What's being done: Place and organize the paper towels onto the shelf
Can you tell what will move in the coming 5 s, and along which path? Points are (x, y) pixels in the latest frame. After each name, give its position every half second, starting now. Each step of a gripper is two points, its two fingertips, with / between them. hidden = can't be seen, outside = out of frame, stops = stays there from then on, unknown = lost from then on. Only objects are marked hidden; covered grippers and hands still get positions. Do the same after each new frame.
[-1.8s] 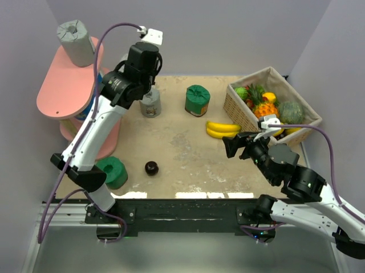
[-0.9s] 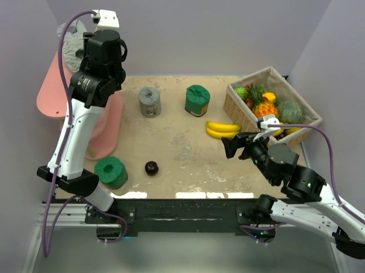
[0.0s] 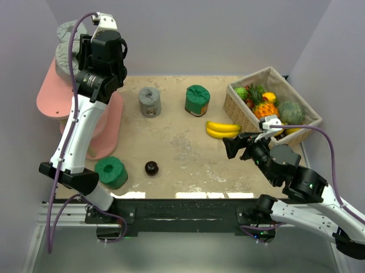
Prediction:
robot's left gripper: (79, 56)/(89, 56) (71, 53)/(88, 54) (96, 51)/(112, 53) (84, 75)/(96, 75) (72, 75)/(84, 74) (72, 73)/(83, 73) (78, 65)/(92, 65) (115, 63)/(130, 67) (150, 88)/(161, 94) (148, 93)/(159, 98) (149, 95)/(160, 99)

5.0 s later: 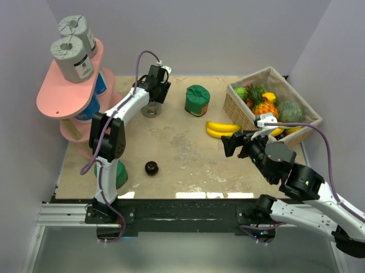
gray wrapped paper roll: (150, 102) (150, 102) (150, 102) (150, 102) (149, 102) (140, 101) (127, 86) (103, 81) (67, 88) (68, 88) (62, 88)
robot's left gripper: (149, 95)/(160, 99) (148, 94)/(159, 99) (148, 96)/(159, 101) (150, 98)/(159, 102) (151, 98)/(158, 102) (149, 100)/(155, 103) (125, 81)/(134, 83) (99, 68)/(110, 70) (69, 76)/(81, 76) (75, 71)/(85, 72) (63, 69)/(74, 70)
robot's right gripper: (222, 136)/(242, 130) (221, 135)/(242, 130) (219, 135)/(240, 129) (219, 135)/(240, 129) (220, 134)/(241, 129) (220, 134)/(241, 129) (213, 134)/(233, 128) (208, 135)/(228, 129) (205, 135)/(225, 129) (207, 134)/(227, 128) (209, 134)/(229, 128)

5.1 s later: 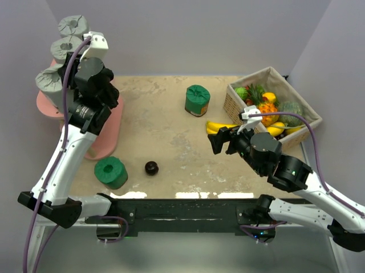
robot's left gripper: (60, 69)/(72, 69) (60, 61)/(81, 62) (72, 68)/(91, 69) (62, 80)/(80, 79) (68, 85)/(82, 84) (62, 82)/(76, 81) (64, 75)/(81, 74) (76, 73)/(95, 74) (110, 109)/(126, 111) (113, 143)/(126, 140) (109, 168)/(121, 163)
robot's right gripper: (209, 134)/(229, 128) (209, 134)/(229, 128) (206, 135)/(226, 129) (205, 136)/(224, 129) (205, 136)/(224, 129) (205, 136)/(224, 129) (207, 135)/(226, 129) (200, 136)/(219, 129) (190, 138)/(208, 131) (191, 140)/(208, 134) (198, 138)/(216, 132)

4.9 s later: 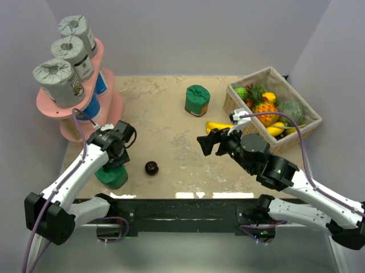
green wrapped paper roll: (111, 172) (112, 172) (113, 172) (123, 162) (136, 132) (139, 103) (128, 96) (124, 100) (121, 105) stops
robot's left gripper: (110, 167)/(121, 163) (112, 168)/(124, 163) (114, 168)/(123, 164) (124, 158)/(131, 156) (139, 132)/(146, 132) (146, 98)/(152, 99) (130, 95)/(136, 97) (129, 99)/(135, 102) (122, 102)/(128, 105) (116, 101)/(122, 105) (122, 101)/(128, 105)
robot's right gripper: (198, 137)/(216, 131) (198, 138)/(216, 132) (201, 138)/(219, 131) (204, 139)/(222, 132) (205, 139)/(223, 132) (205, 139)/(223, 132) (205, 139)/(223, 132) (206, 138)/(224, 131) (208, 139)/(227, 132) (212, 140)/(231, 133) (213, 140)/(231, 134)

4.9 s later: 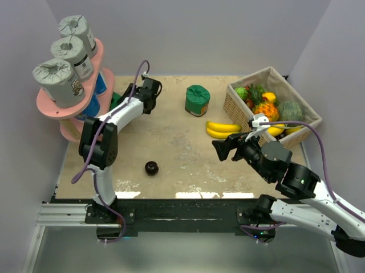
green wrapped paper roll: (119, 106) (116, 106) (114, 106) hidden hidden hidden (107, 109) stops
green wrapped paper roll: (197, 101) (197, 101) (197, 101) (197, 101) (197, 101) (197, 101) (197, 101) (197, 101) (197, 101) (196, 102) (165, 121)
robot's left gripper: (119, 101)/(125, 105) (125, 100)/(130, 103) (117, 102)/(122, 105) (113, 103)/(119, 106) (128, 90)/(137, 93) (125, 89)/(147, 98) (128, 107)/(148, 118) (129, 106)/(149, 117) (129, 106)/(149, 117) (128, 106)/(148, 116) (123, 105)/(144, 115)
robot's right gripper: (213, 140)/(231, 134) (212, 140)/(231, 134) (211, 140)/(229, 134) (211, 140)/(229, 134) (203, 138)/(222, 132) (191, 104)/(212, 101) (186, 93)/(202, 90) (186, 95)/(199, 90) (186, 100)/(197, 94) (188, 99)/(196, 96) (160, 114)/(167, 109)

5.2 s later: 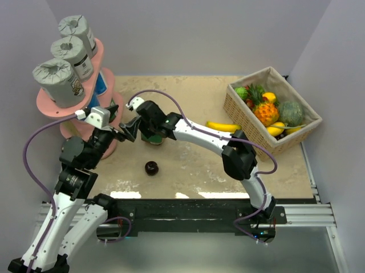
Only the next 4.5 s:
green wrapped paper roll: (153, 129) (151, 133) (151, 135) (151, 135) (151, 135) (151, 135) (151, 135) (150, 135) (132, 133) (118, 133)
robot's left gripper: (119, 106)/(141, 115) (119, 105)/(141, 115) (115, 97)/(138, 107) (134, 96)/(154, 104) (150, 114)/(166, 123) (149, 123)/(164, 133) (153, 129)/(168, 137) (154, 131)/(161, 135) (135, 130)/(142, 134) (121, 129)/(127, 132)
robot's right gripper: (145, 129)/(151, 123) (140, 133)/(152, 123) (148, 121)/(162, 111) (193, 138)/(210, 130) (206, 140)/(223, 132) (207, 141)/(224, 132) (206, 141)/(223, 132) (207, 140)/(224, 132) (205, 139)/(222, 130) (202, 139)/(219, 130)

